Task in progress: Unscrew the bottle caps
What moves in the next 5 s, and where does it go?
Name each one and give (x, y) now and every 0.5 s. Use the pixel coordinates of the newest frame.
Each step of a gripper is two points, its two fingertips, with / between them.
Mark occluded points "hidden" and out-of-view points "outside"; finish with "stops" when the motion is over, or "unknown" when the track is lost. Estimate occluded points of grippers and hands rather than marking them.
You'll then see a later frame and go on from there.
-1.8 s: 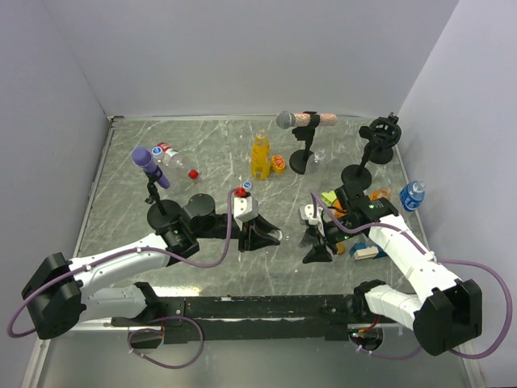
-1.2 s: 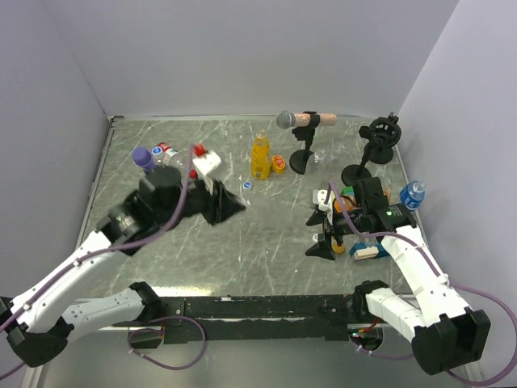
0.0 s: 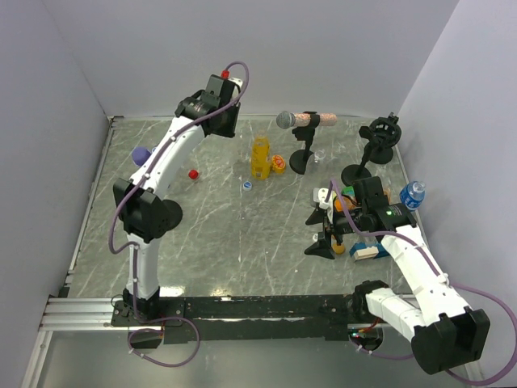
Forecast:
robot's left gripper: (225, 132)/(231, 134) (232, 134)/(238, 136) (231, 133)/(242, 135) (229, 132)/(245, 136) (219, 125)/(246, 131) (191, 116)/(222, 121) (152, 123)/(185, 120) (144, 142)/(169, 139) (149, 148)/(167, 147) (154, 152)/(164, 152) (154, 151)/(163, 150)

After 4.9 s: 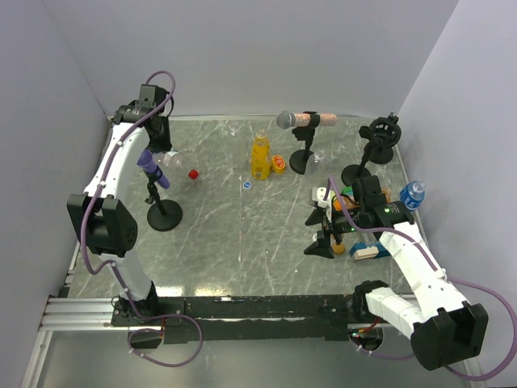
clear bottle with blue-white cap: (168, 168) (162, 155) (221, 188) (279, 221) (304, 225) (309, 220) (311, 219) (313, 231) (315, 243) (316, 249) (316, 249)
robot's left gripper: (154, 152)/(164, 152) (149, 141)/(159, 141) (179, 137)/(188, 137) (253, 201)/(258, 206) (275, 202)/(280, 208) (276, 199)/(281, 204) (276, 199)/(281, 203) (246, 193)/(263, 211) (243, 212)/(252, 244) (253, 216)/(257, 251) (265, 221)/(267, 258)
robot's right gripper: (304, 251)/(306, 224) (304, 251)/(306, 224) (304, 251)/(305, 224) (304, 244)/(302, 214) (295, 241)/(296, 218) (292, 240)/(294, 220) (292, 236)/(292, 229) (300, 248)/(299, 234) (303, 256)/(302, 241) (305, 260)/(304, 245) (306, 259)/(304, 244)

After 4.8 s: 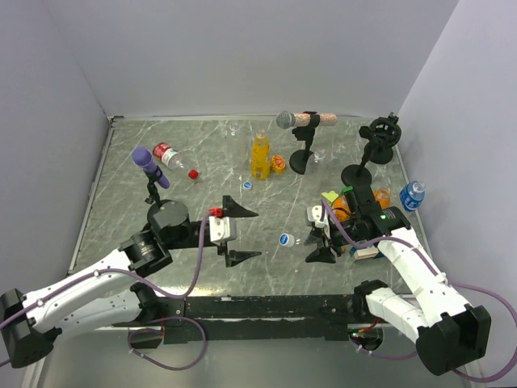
robot's left gripper: (258, 216)/(262, 252) (270, 224)/(270, 261) (273, 223)/(274, 257) (287, 230)/(287, 248) (287, 241)/(287, 244) (284, 239)/(287, 242) (281, 239)/(289, 238) (254, 228)/(267, 251) (266, 222)/(270, 258) (283, 226)/(283, 255) (287, 231)/(287, 249)

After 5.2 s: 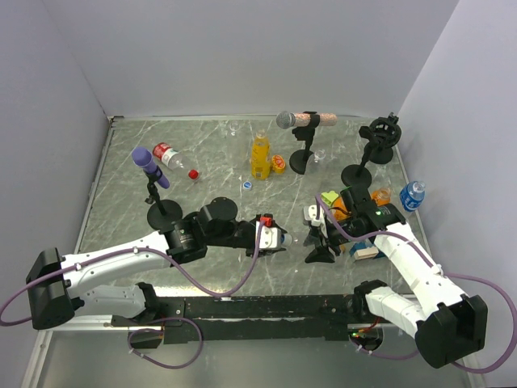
robot's left gripper: (286, 233)/(286, 249) (285, 238)/(286, 243) (281, 240)/(286, 241) (259, 228)/(273, 251) (270, 225)/(273, 259) (282, 231)/(282, 250) (283, 241)/(283, 243) (283, 239)/(287, 241) (275, 231)/(297, 236) (260, 234)/(266, 268) (277, 225)/(277, 257)

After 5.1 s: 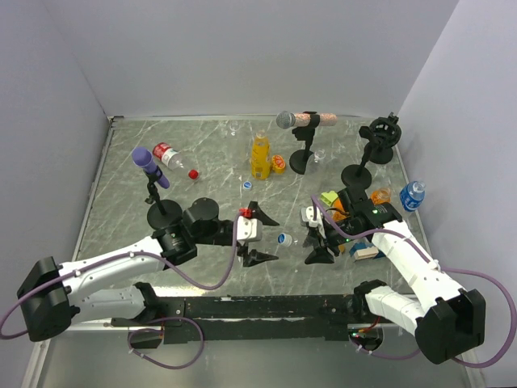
robot's left gripper: (278, 226)/(278, 257) (286, 232)/(285, 249) (285, 235)/(286, 243) (283, 237)/(288, 239) (259, 220)/(275, 239) (264, 224)/(267, 260) (280, 227)/(278, 259) (284, 228)/(283, 251) (284, 240)/(284, 243) (285, 240)/(289, 242) (274, 228)/(292, 242)

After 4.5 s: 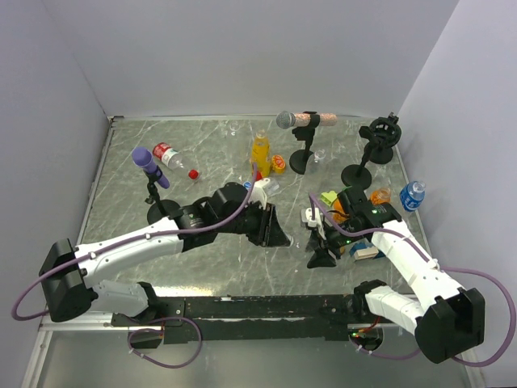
robot's left gripper: (285, 240)/(289, 242) (272, 227)/(288, 243) (271, 225)/(274, 259) (283, 229)/(283, 253) (286, 236)/(285, 245) (285, 237)/(287, 240) (280, 234)/(299, 245) (251, 217)/(261, 251) (277, 226)/(277, 257) (285, 230)/(284, 247) (285, 234)/(284, 244)

